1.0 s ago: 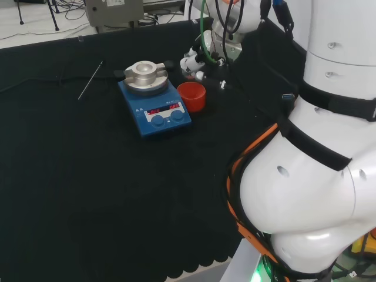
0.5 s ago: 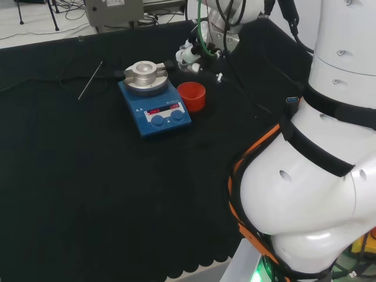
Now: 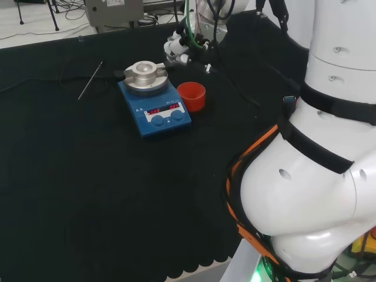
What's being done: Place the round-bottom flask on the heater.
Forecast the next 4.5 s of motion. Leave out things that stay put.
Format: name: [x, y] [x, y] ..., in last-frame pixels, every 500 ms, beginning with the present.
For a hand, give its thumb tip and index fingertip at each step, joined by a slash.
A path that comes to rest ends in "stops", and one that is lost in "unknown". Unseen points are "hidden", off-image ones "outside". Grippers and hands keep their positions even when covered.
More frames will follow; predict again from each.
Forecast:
small glass round-bottom flask: [173, 59] [160, 58] [147, 63] [145, 65] stops
white robot hand: [181, 61]/[168, 54] [168, 59]/[154, 53] [156, 62]/[142, 57] [154, 63]/[140, 59] [152, 64]/[138, 60] [150, 66]/[137, 63] [151, 67]/[137, 64] [153, 67]/[138, 63] [155, 65]/[139, 60] [157, 62]/[139, 57]

